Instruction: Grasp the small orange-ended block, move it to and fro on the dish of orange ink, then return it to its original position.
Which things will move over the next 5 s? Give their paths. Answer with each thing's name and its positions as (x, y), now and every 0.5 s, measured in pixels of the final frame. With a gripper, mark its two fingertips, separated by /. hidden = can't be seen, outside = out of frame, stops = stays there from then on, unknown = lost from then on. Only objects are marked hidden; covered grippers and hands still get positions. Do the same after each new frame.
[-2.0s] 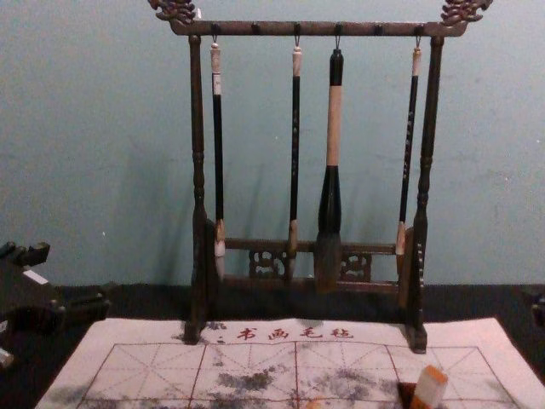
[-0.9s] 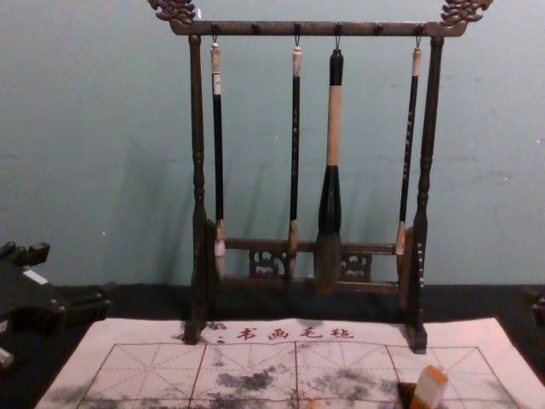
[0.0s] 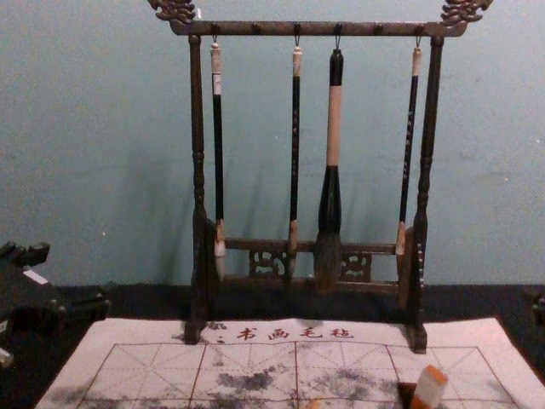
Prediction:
small orange-ended block: (427, 398) (427, 398) (427, 398) (427, 398) (427, 398) (427, 398) (426, 399) (424, 401) (425, 399) (430, 378) (430, 324)
robot's right gripper: (529, 293)/outside (528, 315)/outside outside outside/(488, 380) outside/(456, 366) outside/(457, 366) (412, 400)/(445, 374) (429, 391)/(437, 384) (429, 391)/(437, 384) (436, 364)/(444, 358) (447, 296)/(455, 291)

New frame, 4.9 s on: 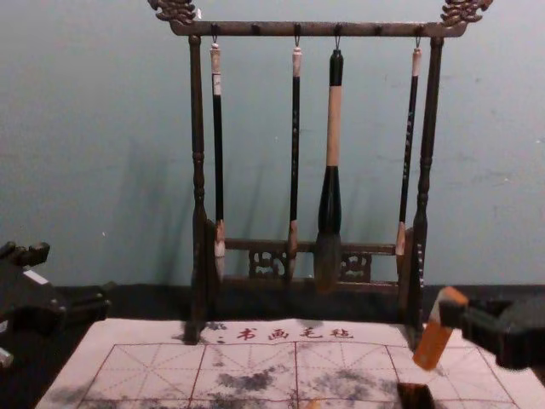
small orange-ended block: (439, 328) (393, 307) (348, 348) (310, 382) (304, 387) (299, 385) (299, 384) (304, 386) (311, 390) (311, 395) (304, 400)
robot's right gripper: (448, 307)/(457, 302) (400, 282)/(407, 278) (330, 333)/(336, 326) (310, 367)/(316, 359) (305, 371)/(311, 364) (299, 366)/(306, 360) (299, 368)/(306, 362) (304, 368)/(311, 362) (310, 374)/(317, 368) (322, 380)/(328, 373) (318, 389)/(325, 382)

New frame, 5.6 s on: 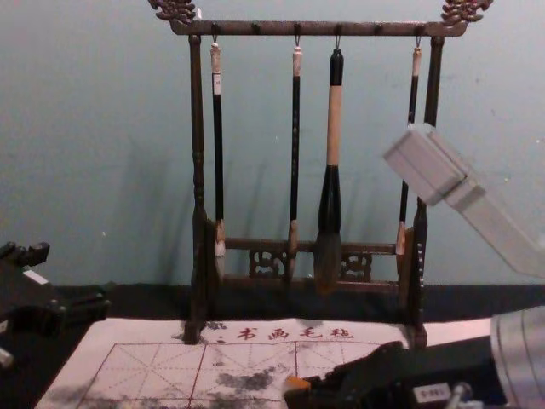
small orange-ended block: (295, 406) (278, 403) (276, 394) (294, 386) (311, 386) (310, 394) (309, 402) (295, 406) (278, 402) (286, 391) (300, 392)
robot's right gripper: (296, 399)/(303, 392) (276, 393)/(283, 386) (275, 380)/(282, 373) (293, 370)/(300, 364) (311, 369)/(318, 363) (320, 381)/(327, 374) (320, 395)/(326, 388) (296, 400)/(303, 393) (278, 392)/(285, 385) (285, 375)/(292, 369) (300, 376)/(307, 370)

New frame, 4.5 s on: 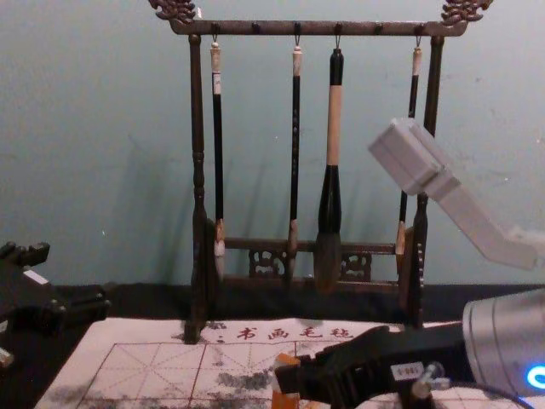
small orange-ended block: (286, 391) (300, 392) (310, 396) (320, 400) (313, 405) (294, 403) (287, 396) (295, 388) (305, 355) (352, 294) (430, 289)
robot's right gripper: (285, 375)/(292, 369) (300, 376)/(307, 370) (318, 372)/(325, 366) (327, 386)/(334, 380) (314, 398)/(321, 391) (291, 393)/(298, 387) (284, 383)/(291, 377) (296, 372)/(303, 366) (305, 343)/(313, 337) (358, 259)/(366, 255) (446, 266)/(455, 263)

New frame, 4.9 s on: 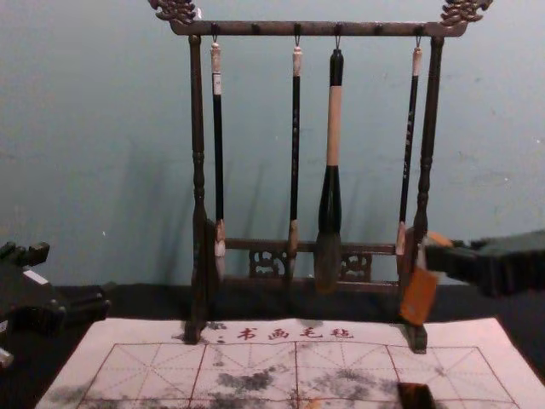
small orange-ended block: (425, 279) (452, 330) (442, 348) (434, 364) (437, 365) (434, 367) (429, 373) (427, 382) (426, 389) (427, 390) (431, 392)
robot's right gripper: (434, 253)/(443, 250) (460, 305)/(468, 301) (448, 330)/(457, 326) (442, 338)/(451, 335) (445, 339)/(454, 335) (441, 343)/(450, 339) (432, 345)/(441, 342) (432, 363)/(441, 359) (430, 373)/(439, 370) (430, 373)/(440, 369) (414, 377)/(448, 364)

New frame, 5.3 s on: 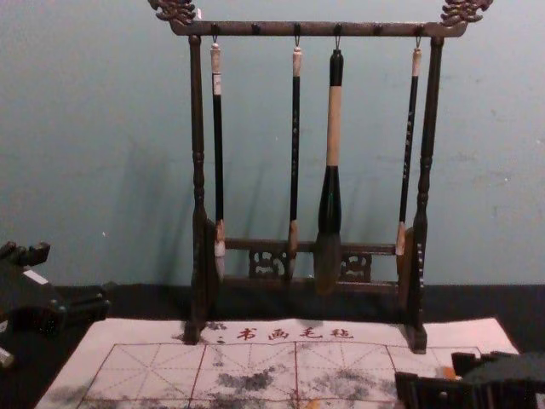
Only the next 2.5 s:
robot's right gripper: (405, 381)/(456, 360) (399, 357)/(462, 334) (472, 260)/(543, 237) (494, 341)/outside (494, 337)/outside (494, 335)/outside

